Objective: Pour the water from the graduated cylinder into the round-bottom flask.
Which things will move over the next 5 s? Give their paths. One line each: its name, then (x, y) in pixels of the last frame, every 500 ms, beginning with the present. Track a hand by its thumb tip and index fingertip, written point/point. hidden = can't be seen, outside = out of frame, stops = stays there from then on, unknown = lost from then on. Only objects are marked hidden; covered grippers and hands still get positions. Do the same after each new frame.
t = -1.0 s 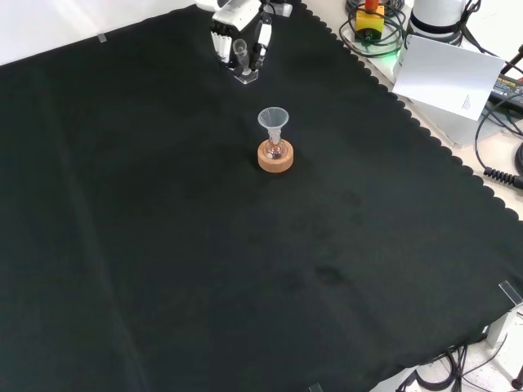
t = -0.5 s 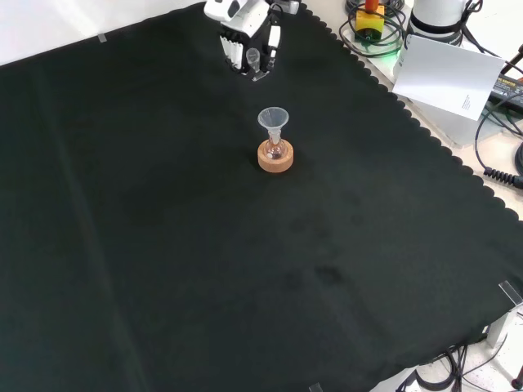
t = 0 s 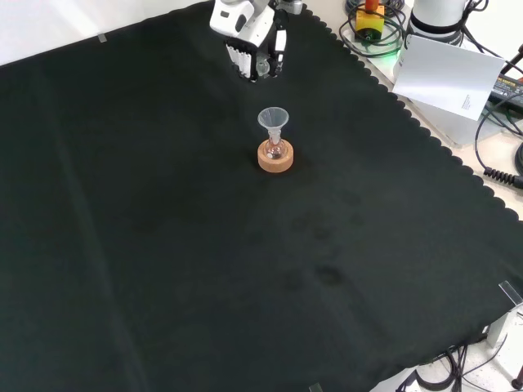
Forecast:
clear graduated cylinder: (262, 67) (266, 71) (266, 74) (268, 78) stops
white five-fingered robot hand: (275, 71)/(253, 77) (279, 73)/(256, 83) (279, 76)/(257, 88) (279, 78)/(259, 92) (280, 78)/(260, 94) (281, 78)/(261, 95) (283, 77)/(261, 95) (282, 75)/(261, 94) (280, 72)/(259, 91) stops

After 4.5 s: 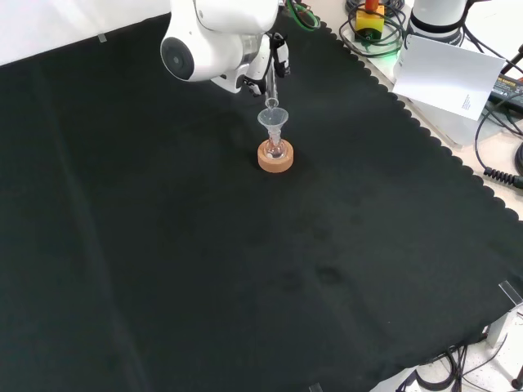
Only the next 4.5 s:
clear graduated cylinder: (270, 78) (271, 77) (271, 76) (272, 76) (272, 76) (273, 77) (274, 75) (272, 69) (263, 60) (248, 60)
white five-fingered robot hand: (281, 72)/(260, 91) (281, 71)/(260, 90) (282, 70)/(260, 89) (282, 69)/(261, 88) (283, 69)/(262, 88) (285, 69)/(263, 87) (285, 68)/(263, 86) (283, 62)/(260, 80) (275, 57)/(252, 70) (261, 62)/(239, 69)

